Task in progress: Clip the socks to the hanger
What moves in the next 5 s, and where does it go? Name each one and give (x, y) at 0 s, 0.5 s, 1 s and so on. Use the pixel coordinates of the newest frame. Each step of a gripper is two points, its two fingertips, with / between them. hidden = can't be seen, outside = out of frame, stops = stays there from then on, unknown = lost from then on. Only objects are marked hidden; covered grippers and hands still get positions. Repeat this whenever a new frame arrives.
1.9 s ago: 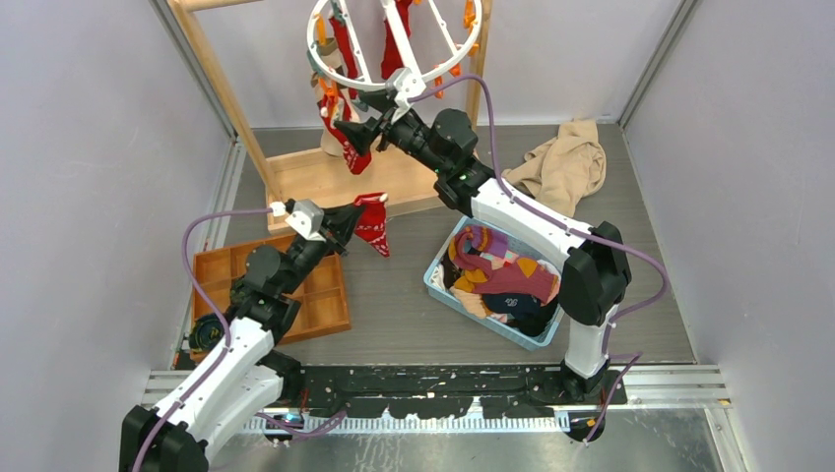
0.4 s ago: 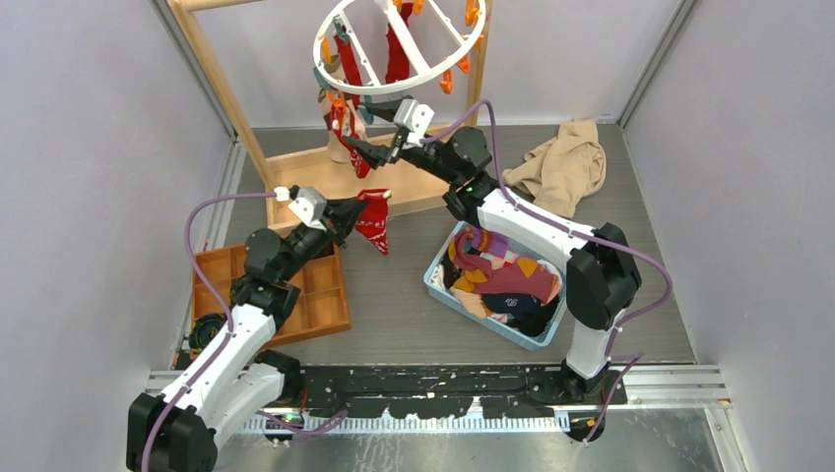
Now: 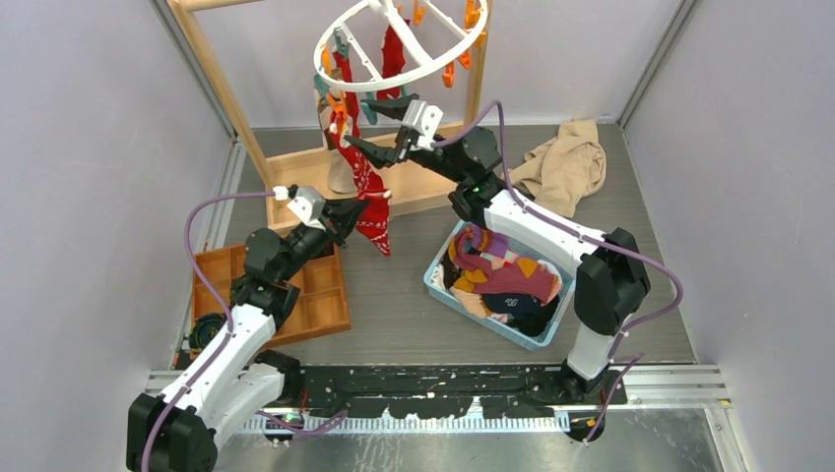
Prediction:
red sock with white pattern: (374, 222) (376, 217) (379, 215) (381, 212) (382, 208) (382, 206) (382, 205) (382, 205) (382, 205) (382, 205) (382, 195)
robot's left gripper: (366, 197)/(366, 198) (365, 194)/(366, 195) (369, 190)/(370, 191) (370, 187)/(371, 188) (371, 183)/(372, 184) stops
robot's right gripper: (344, 136)/(359, 103) (350, 138)/(367, 105) (359, 137)/(381, 101) (372, 131)/(392, 103) (377, 125)/(397, 99) (369, 119)/(389, 92) (364, 116)/(383, 91) (364, 110)/(380, 88) (360, 113)/(376, 89) (361, 111)/(375, 92) (364, 104)/(371, 95)

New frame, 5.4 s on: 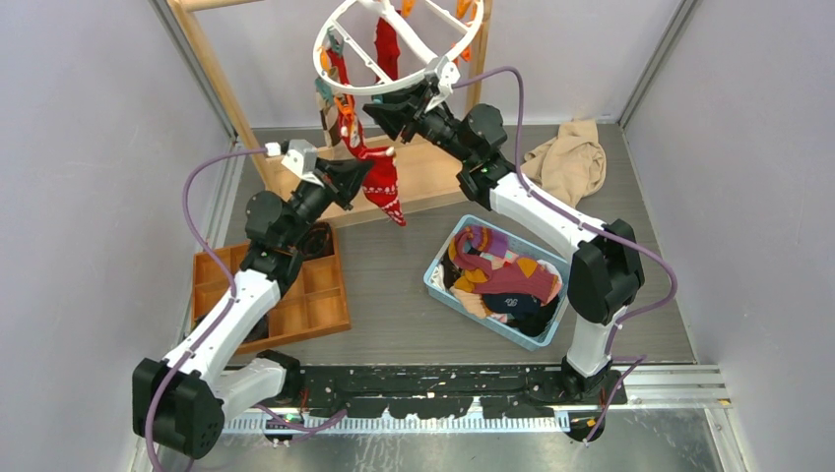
red sock with white pattern: (381, 184) (377, 179) (375, 174) (376, 171) (376, 168) stops
white round clip hanger: (398, 34) (392, 34) (386, 34) stops
robot's left gripper: (369, 159)/(370, 160) (364, 157)/(365, 157) (366, 145)/(367, 145) (368, 140)/(369, 140) (369, 136)/(370, 136) (371, 133)/(372, 134) (371, 131)/(372, 131) (372, 131)/(373, 132) (372, 134)/(373, 134) (373, 129)/(374, 129) (373, 125)/(374, 125)

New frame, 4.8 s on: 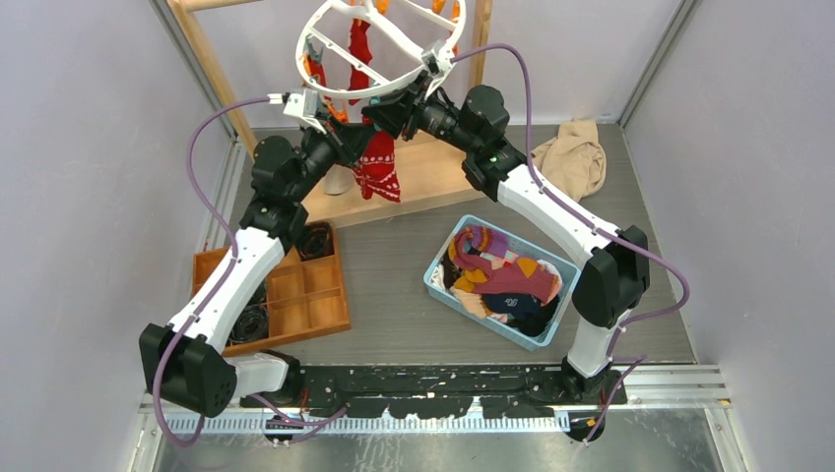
white round clip hanger: (381, 34) (381, 34) (377, 35) (373, 34) (369, 35) stops
robot's left gripper: (373, 125)/(374, 125) (373, 125)/(375, 125) (372, 128)/(373, 128) (371, 127)/(372, 127) (371, 127)/(372, 127) (371, 127)/(372, 127) (371, 127)/(372, 127) (371, 127)/(372, 127) (371, 127)/(372, 127) (368, 136)/(369, 136) (373, 146)/(374, 147)
robot's right gripper: (362, 111)/(367, 104) (359, 115)/(372, 100) (370, 103)/(386, 87) (373, 100)/(384, 86) (371, 101)/(379, 89) (371, 102)/(377, 89) (368, 105)/(376, 91) (366, 108)/(372, 94) stops

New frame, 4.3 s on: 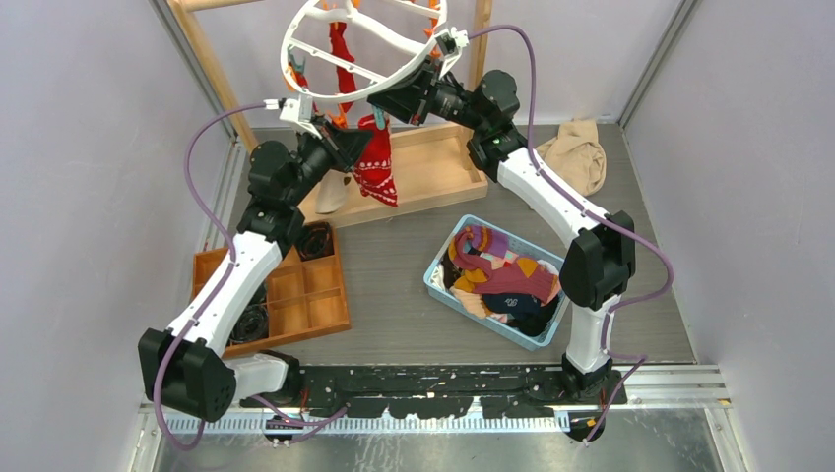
red sock with white pattern: (374, 162) (376, 165) (378, 168) (380, 171) (375, 161) (374, 159) (372, 159) (371, 157) (364, 154) (348, 156) (339, 160)
robot's left gripper: (369, 130)/(370, 130) (370, 144)/(371, 144) (376, 144)/(377, 144) (377, 139)/(378, 139) (370, 129)/(370, 129) (369, 124)/(370, 124) (369, 125)/(370, 125) (362, 127)/(364, 127) (339, 139)/(359, 139) (309, 215)/(339, 217) (301, 246)/(333, 240)
robot's right gripper: (367, 99)/(369, 96) (367, 97)/(368, 94) (366, 98)/(368, 95) (366, 99)/(367, 96) (366, 99)/(367, 97) (366, 100)/(367, 97) (361, 113)/(370, 97) (385, 137)/(397, 113) (426, 173)/(440, 145) (465, 192)/(490, 172) (524, 174)/(565, 178)

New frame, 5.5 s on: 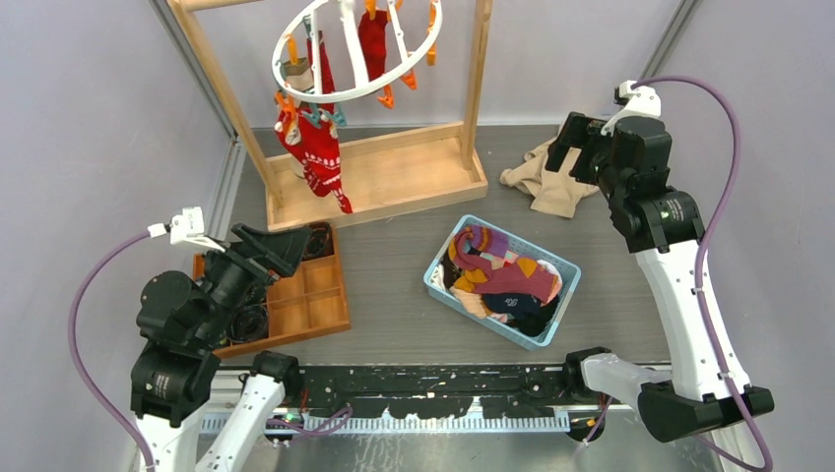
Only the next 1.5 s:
robot's left gripper: (280, 233)/(309, 224) (280, 236)/(307, 224) (280, 242)/(303, 235) (279, 246)/(302, 240)

